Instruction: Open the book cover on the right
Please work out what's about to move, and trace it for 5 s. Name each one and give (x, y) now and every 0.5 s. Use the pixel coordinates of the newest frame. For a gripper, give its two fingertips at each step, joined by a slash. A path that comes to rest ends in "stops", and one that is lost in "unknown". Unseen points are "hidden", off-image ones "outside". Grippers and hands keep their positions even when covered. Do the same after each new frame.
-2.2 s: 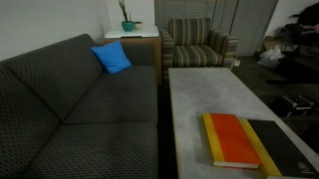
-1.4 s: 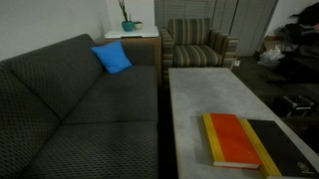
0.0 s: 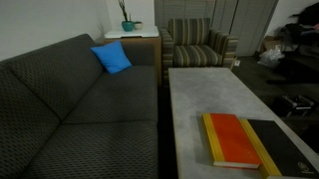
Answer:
gripper: outside outside outside outside outside outside outside outside/(312, 106) outside/(307, 109) (309, 108)/(294, 118) (305, 113)/(291, 124)

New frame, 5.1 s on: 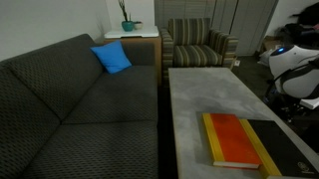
black book with yellow spine: (276, 149) (276, 149) (276, 149) (275, 148) (274, 148) (274, 147) (273, 145) (272, 144) (269, 143) (267, 142) (265, 140)
orange book with yellow spine: (230, 141) (230, 141) (230, 141) (229, 141) (228, 141) (227, 141) (227, 141) (225, 142) (222, 143) (219, 144) (218, 145)
gripper: (306, 113)/(292, 124) (311, 120)/(302, 129) (302, 131)/(299, 133) (287, 137)/(287, 137) (286, 137)/(286, 137) (280, 131)/(280, 131) (281, 125)/(280, 125) (279, 121)/(279, 121) (274, 120)/(274, 120) (268, 118)/(268, 118) (263, 113)/(262, 113)

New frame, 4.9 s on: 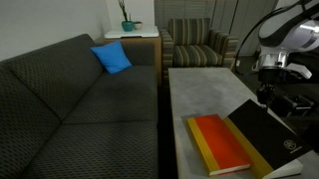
black book with yellow spine: (265, 140) (264, 141) (262, 141) (261, 141) (255, 144) (250, 147) stops
gripper: (263, 114)/(263, 114) (263, 115)/(263, 115) (263, 126)/(263, 126) (262, 142)/(262, 142) (253, 143)/(253, 143) (250, 141)/(250, 141) (243, 134)/(243, 134) (242, 122)/(242, 122) (244, 106)/(244, 107) (248, 95)/(248, 103) (252, 91)/(252, 103)

